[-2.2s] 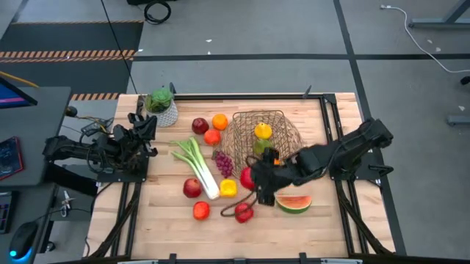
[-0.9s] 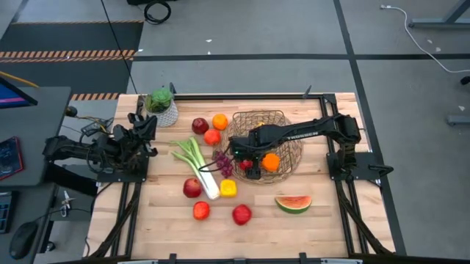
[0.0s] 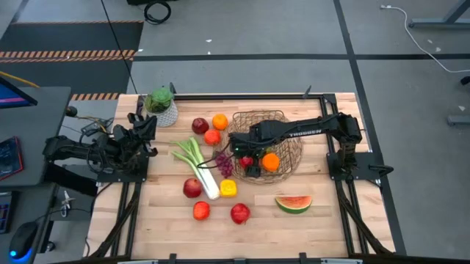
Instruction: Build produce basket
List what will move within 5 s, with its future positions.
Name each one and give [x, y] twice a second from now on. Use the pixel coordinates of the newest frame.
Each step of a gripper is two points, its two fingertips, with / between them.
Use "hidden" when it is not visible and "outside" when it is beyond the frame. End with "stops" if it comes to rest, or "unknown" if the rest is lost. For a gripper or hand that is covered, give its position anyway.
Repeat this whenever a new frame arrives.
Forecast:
robot's left gripper: [156, 116]/[156, 117] [156, 116]/[156, 117] [156, 116]/[156, 117] [156, 116]/[157, 118] [177, 124]/[178, 125] [199, 133]/[200, 134] [229, 139]/[230, 140] [248, 144]/[249, 145] [250, 146]/[250, 147] [251, 149]/[252, 151] [241, 148]/[241, 149]
robot's right gripper: [251, 170]/[253, 152] [250, 168]/[254, 150] [249, 167]/[252, 149] [249, 164]/[251, 146] [255, 163]/[256, 145] [253, 162]/[253, 142] [254, 163]/[254, 142] [252, 165]/[252, 145] [248, 162]/[249, 142] [251, 162]/[252, 141] [258, 171]/[259, 150]

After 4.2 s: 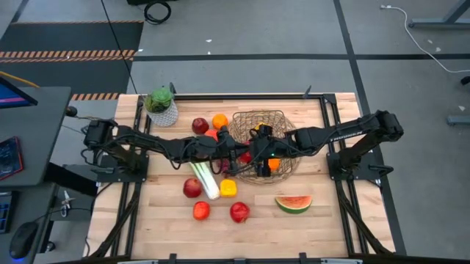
bright red apple: [250, 154] [250, 158] [251, 161] stops
robot's left gripper: [251, 147]/[251, 149] [248, 148]/[249, 149] [237, 156]/[237, 158] [232, 172]/[232, 173] [227, 172]/[226, 176] [213, 157]/[214, 161] [212, 161]/[212, 166] [204, 167]/[204, 171] [194, 182]/[196, 191] [190, 185]/[194, 195] [191, 182]/[196, 192]
robot's right gripper: [247, 161]/[249, 141] [254, 163]/[256, 143] [260, 185]/[260, 163] [266, 203]/[265, 181] [265, 207]/[265, 185] [266, 208]/[266, 187] [264, 209]/[264, 188] [261, 207]/[262, 186] [258, 206]/[258, 185] [257, 210]/[253, 189] [255, 207]/[252, 186]

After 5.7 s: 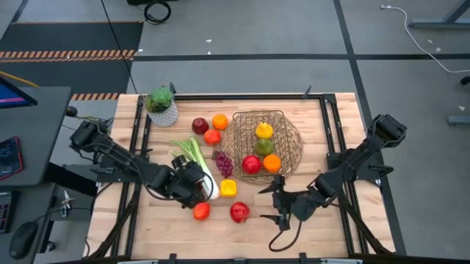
dark red pomegranate: [192, 188] [192, 188] [192, 188] [192, 188] [192, 188] [192, 188] [191, 189] [189, 190] [188, 189] [182, 187] [179, 186]
robot's left gripper: [199, 172]/[203, 180] [184, 157]/[189, 164] [184, 161]/[188, 168] [195, 173]/[199, 181] [199, 178]/[202, 185] [197, 180]/[200, 187] [193, 181]/[195, 188] [191, 181]/[189, 201] [193, 186]/[187, 205] [192, 185]/[182, 201] [188, 183]/[178, 199]

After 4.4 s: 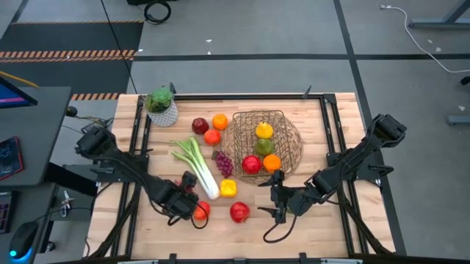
dark red pomegranate: [183, 188] [180, 186] [176, 185] [188, 179] [205, 171] [220, 158] [226, 142] [228, 142] [232, 153] [236, 159] [239, 156]
robot's left gripper: [193, 186]/[183, 202] [189, 183]/[179, 199] [186, 182]/[177, 196] [194, 177]/[187, 194] [211, 167]/[210, 187] [225, 144]/[229, 164] [227, 130]/[237, 146] [230, 130]/[239, 147] [236, 143]/[242, 161] [242, 151]/[242, 167] [244, 145]/[243, 151]
robot's right gripper: [258, 207]/[258, 186] [258, 207]/[258, 186] [258, 207]/[258, 186] [257, 206]/[258, 186] [261, 199]/[262, 179] [263, 198]/[266, 178] [264, 201]/[267, 180] stops

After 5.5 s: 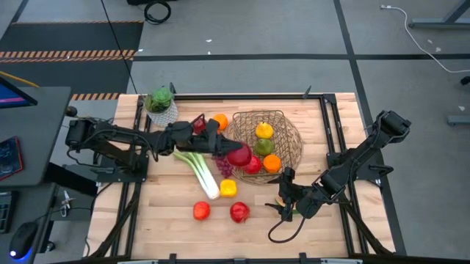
dark red pomegranate: [239, 154] [239, 154] [239, 143] [239, 144] [240, 142] [240, 140] [239, 137] [241, 135] [245, 134] [248, 134] [251, 138]
robot's left gripper: [244, 149]/[243, 145] [243, 157]/[243, 139] [243, 148]/[243, 128] [243, 139]/[243, 135] [243, 130]/[243, 145] [243, 127]/[243, 148] [242, 126]/[243, 146] [254, 126]/[255, 144] [254, 121]/[256, 137] [253, 124]/[255, 141] [253, 125]/[255, 143]

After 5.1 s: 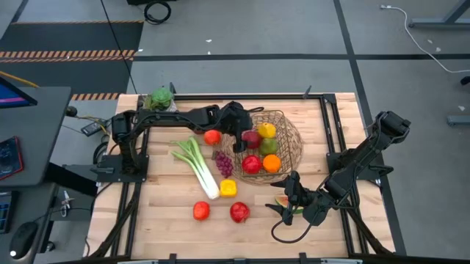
dark red apple: [200, 125] [200, 125] [200, 125] hidden [200, 125] [200, 125] [201, 127] [201, 127] [200, 125] [205, 117] [217, 147]
robot's left gripper: [253, 125]/[254, 142] [245, 123]/[245, 141] [225, 128]/[226, 146] [205, 132]/[208, 150] [196, 119]/[201, 135] [195, 117]/[200, 132] [198, 121]/[203, 135] [199, 123]/[204, 136] [198, 120]/[203, 133] [205, 114]/[208, 127] [223, 145]/[219, 159]

